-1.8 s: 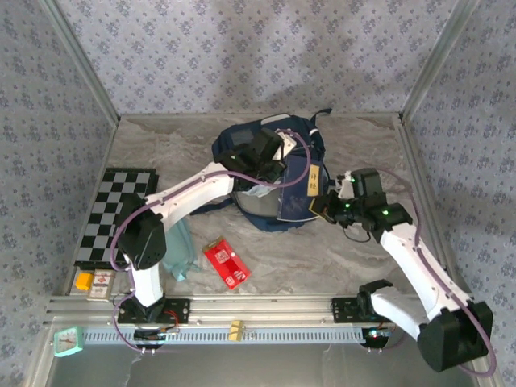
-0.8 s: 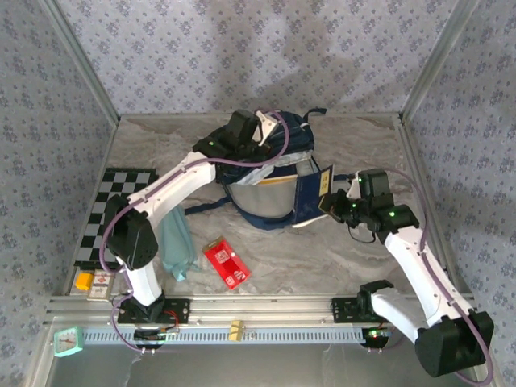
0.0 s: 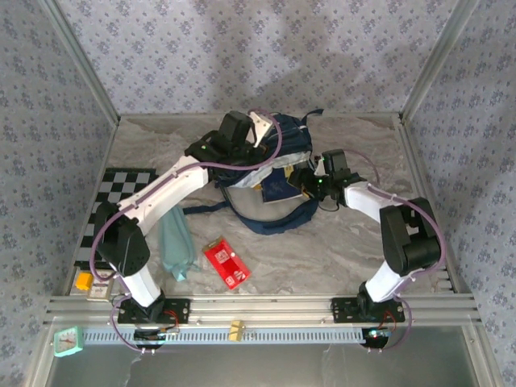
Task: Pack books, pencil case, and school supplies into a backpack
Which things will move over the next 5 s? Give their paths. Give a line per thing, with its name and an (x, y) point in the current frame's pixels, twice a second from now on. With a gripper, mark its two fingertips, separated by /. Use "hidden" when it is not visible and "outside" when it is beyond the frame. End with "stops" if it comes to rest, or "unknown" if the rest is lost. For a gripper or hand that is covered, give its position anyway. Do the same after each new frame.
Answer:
navy backpack: (264, 173) (264, 173) (263, 175) (263, 176) (263, 175) (264, 175) (271, 170) (283, 166) (291, 167) stops
blue book with yellow label: (280, 181) (280, 181) (273, 172) hidden hidden hidden hidden hidden hidden hidden hidden
robot's left gripper: (245, 142)/(245, 142) (245, 142)/(245, 142) (245, 142)/(246, 142) (240, 142)/(254, 145) (179, 175)/(192, 167) (190, 182)/(199, 173) (205, 173)/(205, 173) (230, 180)/(231, 180) (233, 182)/(234, 182) stops
robot's right gripper: (300, 178)/(311, 187) (305, 202)/(309, 204) (295, 177)/(297, 178) (318, 190)/(327, 196) (308, 212)/(324, 220) (281, 212)/(297, 219) (292, 202)/(307, 211) (334, 174)/(351, 183) (292, 206)/(308, 207) (269, 201)/(278, 203) (275, 195)/(282, 196)

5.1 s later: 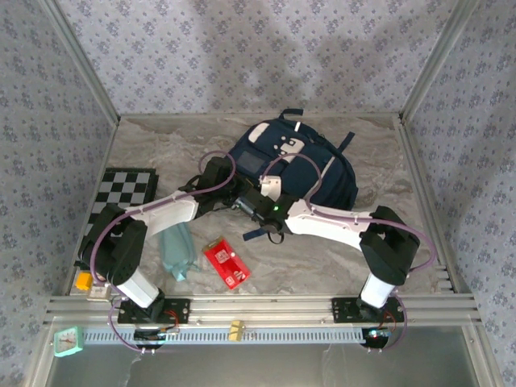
navy backpack: (293, 168) (293, 168) (292, 168) (290, 168) (286, 167) (284, 166) stops
robot's left gripper: (236, 183)/(237, 182) (236, 183)/(237, 182) (235, 182)/(236, 181) (232, 181)/(232, 180) (221, 178)/(221, 178) (220, 177)/(220, 176) (219, 170)/(219, 170) (221, 159)/(223, 158) (202, 171)/(217, 158) (223, 200)/(236, 185) (244, 198)/(251, 188)
robot's right gripper: (274, 195)/(282, 196) (273, 194)/(280, 195) (275, 193)/(279, 193) (277, 196)/(278, 196) (303, 212)/(304, 212) (296, 211)/(301, 211) (306, 208)/(306, 208) (305, 212)/(305, 212) (294, 208)/(294, 208) (292, 209)/(292, 209) (290, 210)/(291, 210)

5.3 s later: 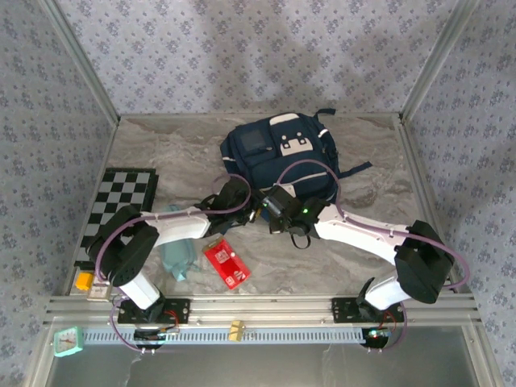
navy backpack: (282, 164) (282, 164) (279, 163) (276, 162) (274, 162) (272, 163) (272, 163) (272, 161) (272, 158) stops
robot's left gripper: (245, 201)/(251, 192) (247, 200)/(250, 197) (231, 188)/(232, 188) (212, 174)/(212, 174) (209, 177)/(216, 170) (228, 201)/(239, 185) (237, 199)/(243, 187) (243, 193)/(243, 193) (237, 183)/(237, 183) (235, 178)/(235, 177) (234, 178)/(235, 178)
robot's right gripper: (291, 210)/(291, 210) (290, 209)/(291, 209) (301, 209)/(301, 209) (316, 215)/(317, 215) (293, 209)/(306, 209) (288, 205)/(306, 207) (287, 202)/(304, 204) (283, 204)/(302, 206) (279, 195)/(299, 195) (273, 182)/(292, 180) (275, 186)/(283, 184)

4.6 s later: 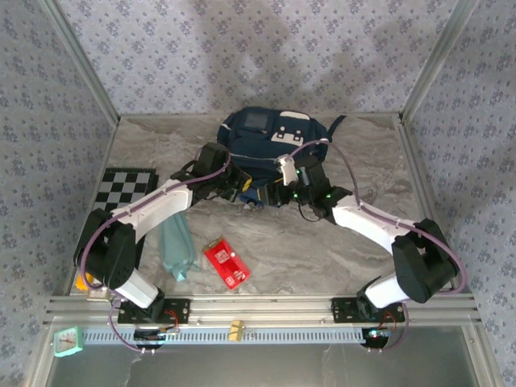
robot's left gripper: (234, 177)/(235, 177) (234, 178)/(235, 178) (231, 181)/(231, 181) (228, 183)/(228, 183) (222, 182)/(222, 182) (210, 175)/(210, 175) (203, 169)/(213, 159) (223, 203)/(237, 185) (236, 198)/(243, 189) (226, 194)/(227, 193) (221, 193)/(222, 192)
robot's right gripper: (269, 183)/(286, 180) (276, 186)/(283, 184) (283, 187)/(283, 187) (286, 192)/(286, 192) (281, 192)/(281, 192) (313, 198)/(313, 198) (290, 197)/(291, 197) (288, 201)/(289, 201) (289, 202)/(289, 202) (317, 201)/(317, 201) (300, 202)/(306, 202)

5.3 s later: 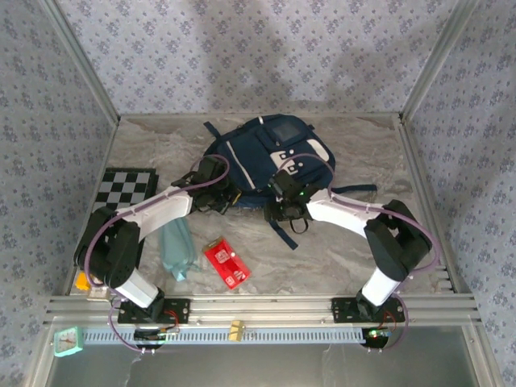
navy backpack: (269, 163) (269, 163) (267, 162) (265, 165) (264, 167) (263, 167) (263, 167) (263, 167) (263, 165) (281, 166) (288, 170)
robot's left gripper: (221, 192)/(221, 191) (222, 189)/(222, 189) (218, 189)/(219, 188) (210, 197)/(217, 190) (214, 182)/(224, 176) (215, 201)/(220, 199) (215, 205)/(220, 203) (215, 205)/(220, 204) (208, 214)/(214, 213) (209, 192)/(213, 190) (205, 180)/(210, 179)
robot's right gripper: (281, 206)/(296, 205) (288, 194)/(302, 197) (309, 195)/(324, 198) (301, 186)/(317, 192) (293, 176)/(310, 183) (298, 176)/(314, 185) (294, 173)/(308, 183) (280, 174)/(290, 180) (283, 172)/(284, 172) (295, 165)/(296, 165) (301, 165)/(301, 165)

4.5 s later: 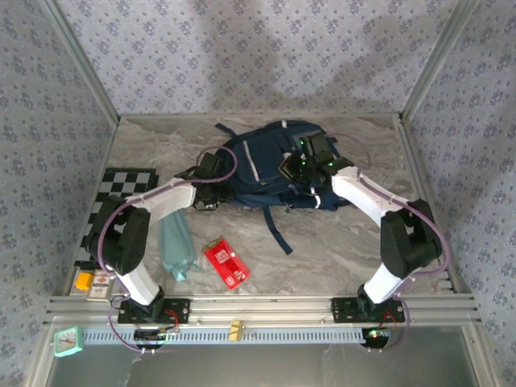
navy backpack: (281, 166) (288, 170) stops
robot's left gripper: (209, 192)/(213, 191) (205, 180)/(210, 179) (255, 186)/(263, 188) (274, 181)/(289, 185) (264, 179)/(279, 181) (245, 180)/(259, 182) (262, 171)/(280, 175) (257, 172)/(261, 173) (259, 174)/(270, 178) (257, 169)/(271, 176) (266, 168)/(270, 170)
robot's right gripper: (295, 165)/(295, 165) (301, 165)/(301, 165) (304, 161)/(304, 161) (307, 161)/(307, 162) (309, 158)/(309, 158) (309, 155)/(309, 155) (306, 152)/(306, 152) (304, 152)/(304, 152) stops

